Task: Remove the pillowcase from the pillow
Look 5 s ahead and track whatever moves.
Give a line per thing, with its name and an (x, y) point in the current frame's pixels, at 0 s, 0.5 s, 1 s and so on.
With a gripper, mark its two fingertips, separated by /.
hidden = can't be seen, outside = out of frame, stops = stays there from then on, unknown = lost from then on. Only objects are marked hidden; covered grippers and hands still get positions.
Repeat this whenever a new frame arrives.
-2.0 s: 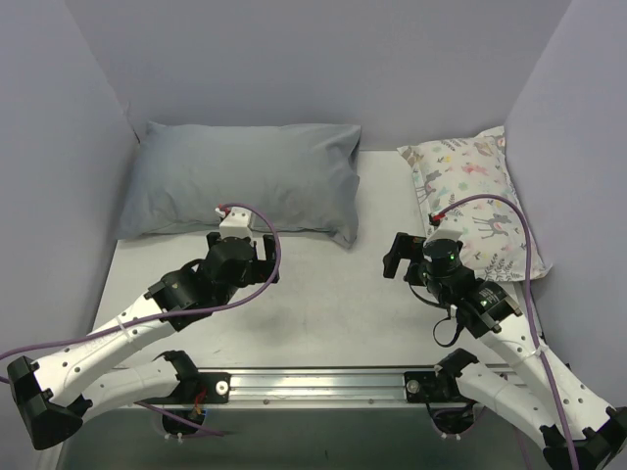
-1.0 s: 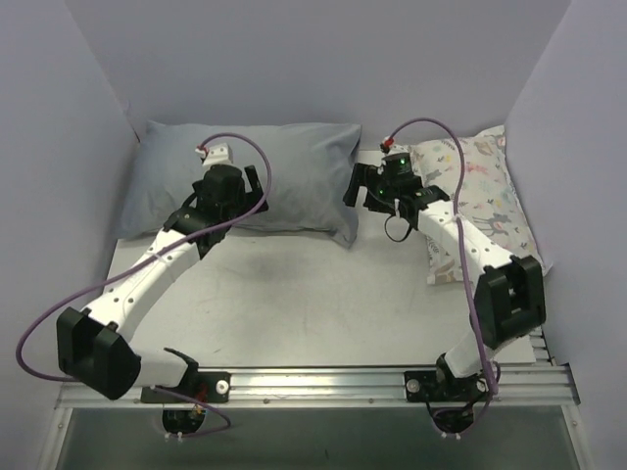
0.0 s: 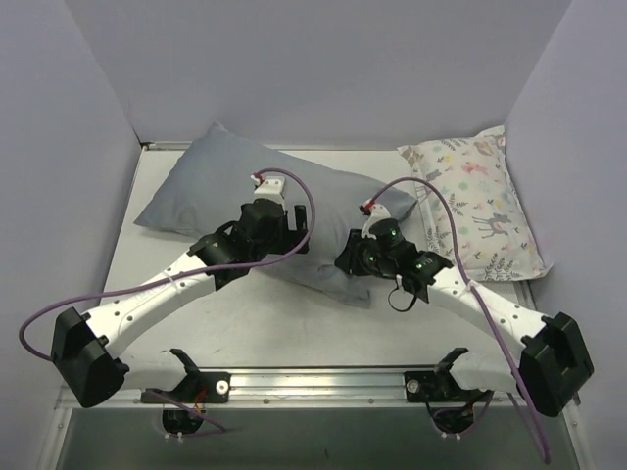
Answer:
robot's left gripper: (274, 233)/(307, 235) (308, 244)/(342, 255) (317, 255)/(350, 269) (325, 253)/(358, 267) (335, 240)/(369, 254) (326, 248)/(326, 248) (321, 247)/(321, 247) (313, 250)/(313, 250) (312, 254)/(312, 254) (313, 254)/(313, 254) (317, 251)/(317, 251)
robot's right gripper: (337, 262)/(343, 261) (374, 261)/(402, 267) (367, 249)/(386, 256) (364, 236)/(366, 236) (342, 229)/(344, 230) (352, 236)/(367, 241) (356, 278)/(370, 281) (377, 315)/(380, 316) (370, 301)/(380, 304) (353, 271)/(371, 274) (375, 315)/(377, 315)

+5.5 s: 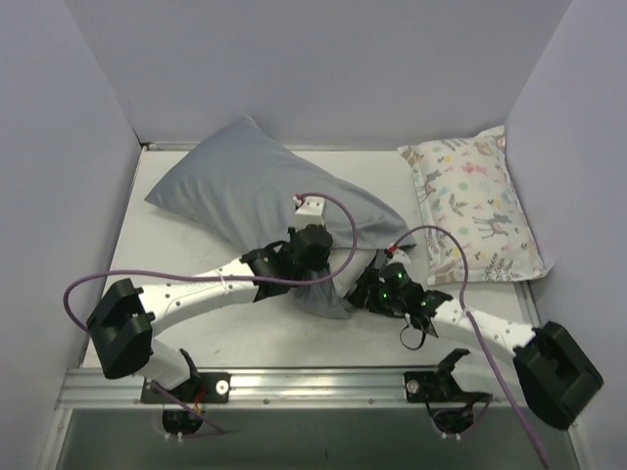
grey pillowcase: (275, 209) (275, 209) (275, 209) (275, 208) (276, 208) (281, 209) (290, 211) (286, 202) (279, 191) (276, 185) (273, 184)
white pillow: (274, 207) (274, 207) (274, 207) (274, 207) (275, 207) (280, 207) (289, 209) (289, 203) (283, 191) (280, 186) (278, 186)
robot's left gripper: (321, 247)/(321, 247) (323, 249)/(323, 249) (323, 250)/(323, 250) (318, 253)/(318, 253) (310, 255)/(322, 257) (310, 268)/(336, 275) (276, 258)/(276, 258) (262, 235)/(264, 234) (260, 236)/(289, 239) (279, 255)/(306, 262) (287, 275)/(287, 275)
robot's right gripper: (350, 298)/(366, 302) (364, 285)/(386, 290) (333, 275)/(359, 282) (324, 272)/(348, 277) (326, 263)/(329, 264) (334, 247)/(337, 248) (351, 254)/(354, 254) (347, 250)/(351, 250) (325, 214)/(330, 215) (317, 206)/(322, 206) (317, 205)/(321, 205)

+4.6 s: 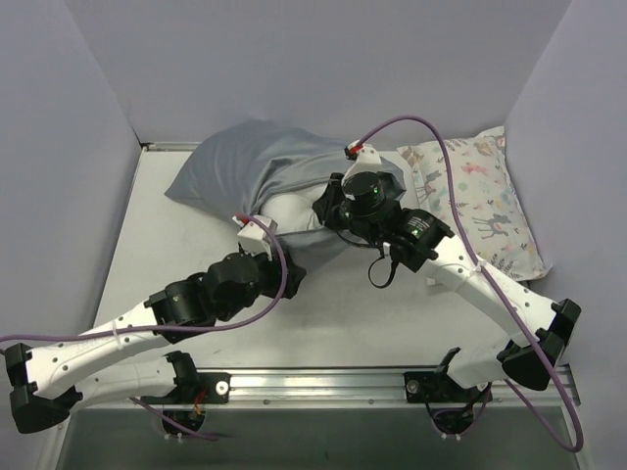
grey pillowcase: (275, 184) (272, 184) (267, 186) (281, 205) (283, 209) (273, 200) (265, 196) (262, 196) stops
white pillow: (279, 185) (278, 186) (277, 191) (286, 210) (288, 214) (290, 214) (296, 216) (291, 210) (284, 202) (282, 199) (281, 196)
robot's left gripper: (282, 263)/(305, 269) (287, 276)/(287, 276) (262, 267)/(262, 267) (252, 270)/(270, 266) (280, 234)/(310, 242) (319, 195)/(319, 195) (282, 177)/(282, 177) (265, 188)/(296, 193) (278, 219)/(312, 246) (306, 235)/(332, 265) (300, 209)/(328, 238)
robot's right gripper: (316, 205)/(321, 205) (316, 203)/(321, 203) (326, 214)/(331, 214) (344, 261)/(348, 261) (340, 261)/(344, 261) (336, 265)/(341, 265) (337, 262)/(341, 261) (337, 243)/(341, 242) (329, 235)/(333, 235) (326, 233)/(330, 232) (324, 229)/(329, 228)

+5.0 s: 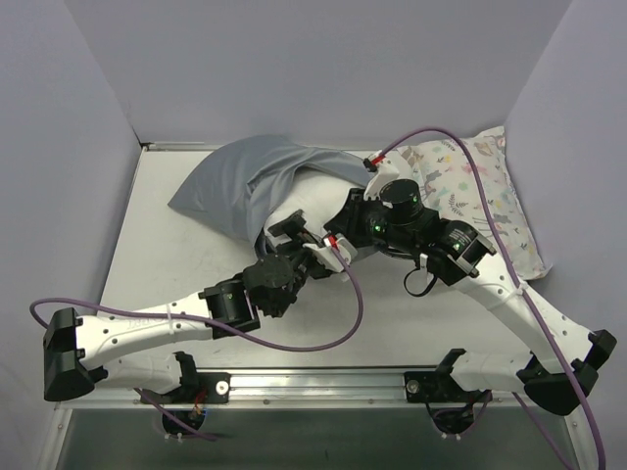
grey pillowcase: (262, 192) (262, 188) (261, 188) (263, 192) (266, 199) (238, 212) (219, 226) (223, 238) (226, 243) (228, 247) (231, 248)
white pillow: (281, 196) (276, 191) (272, 191) (277, 194) (284, 201) (263, 209) (246, 218) (243, 231) (240, 240) (239, 246) (243, 248)
robot's left gripper: (301, 209)/(328, 237) (309, 216)/(311, 217) (302, 219)/(303, 220) (296, 219)/(298, 219) (295, 226)/(296, 227) (284, 224)/(285, 225) (288, 210)/(289, 211) (323, 231)/(324, 232) (337, 244)/(338, 245) (345, 260)/(346, 261) (352, 269)/(353, 270)
robot's right gripper: (324, 228)/(329, 228) (326, 219)/(352, 216) (366, 206)/(399, 205) (397, 210)/(402, 211) (400, 211)/(402, 212) (341, 206)/(342, 207) (321, 205)/(331, 212) (385, 202)/(403, 221) (368, 223)/(385, 244) (372, 218)/(379, 244) (354, 219)/(359, 247)

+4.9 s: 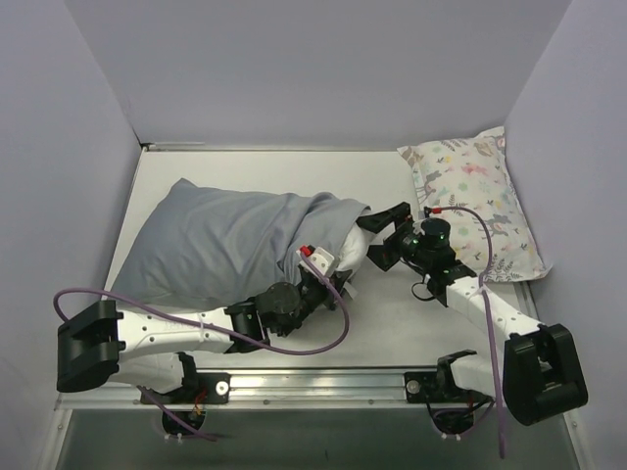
grey pillowcase: (230, 248) (237, 251) (266, 248) (274, 243) (263, 239) (262, 237) (275, 234) (279, 226) (243, 224) (273, 231) (213, 222)
white pillow: (242, 248) (247, 252) (282, 250) (297, 239) (306, 225) (323, 209) (335, 202) (338, 199) (318, 204) (356, 206) (290, 231)
robot's left gripper: (350, 268)/(351, 268) (363, 282)/(364, 283) (337, 232)/(362, 256) (290, 177)/(325, 187) (278, 155)/(278, 155) (242, 176)/(242, 176) (241, 213)/(274, 212) (269, 248)/(269, 248) (192, 234)/(192, 234) (144, 242)/(144, 242) (197, 197)/(230, 187)
robot's right gripper: (355, 220)/(361, 247) (349, 236)/(350, 239) (372, 218)/(375, 220) (371, 187)/(374, 188) (362, 174)/(365, 175) (390, 151)/(393, 154) (396, 136)/(400, 138) (391, 140)/(395, 143) (396, 153)/(399, 156) (423, 149)/(426, 152) (358, 195)/(362, 196)

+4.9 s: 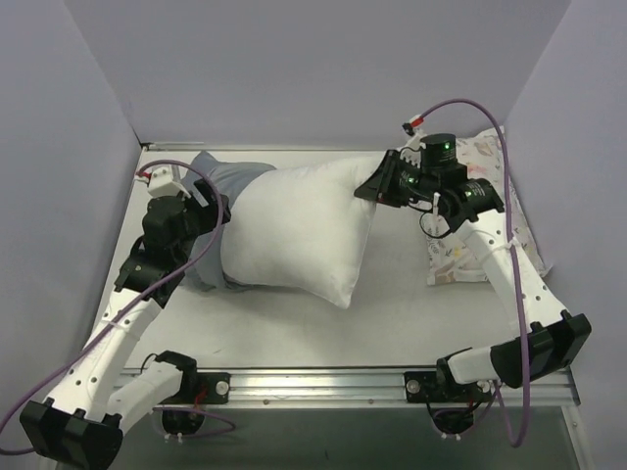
grey pillowcase: (215, 221) (208, 229) (208, 226) (207, 225) (209, 231) (217, 244) (232, 251) (235, 243) (225, 223) (209, 224) (212, 217)
white pillow: (288, 229) (298, 242) (296, 246) (308, 251) (316, 247) (331, 237) (340, 238) (333, 227) (323, 231) (311, 237) (315, 238)
robot's left gripper: (196, 208)/(225, 197) (213, 210)/(245, 203) (224, 210)/(238, 206) (236, 207)/(236, 207) (232, 206)/(232, 206) (204, 202)/(204, 202) (195, 201)/(226, 190) (224, 242)/(257, 237) (221, 244)/(221, 244) (167, 223)/(167, 223) (212, 223)/(212, 223)
robot's right gripper: (358, 192)/(361, 193) (355, 201)/(387, 206) (336, 214)/(377, 206) (296, 241)/(329, 215) (289, 249)/(291, 246) (340, 218)/(344, 216) (334, 205)/(338, 204) (323, 197)/(326, 196) (330, 198)/(333, 197) (348, 187)/(351, 187) (318, 201)/(339, 195)

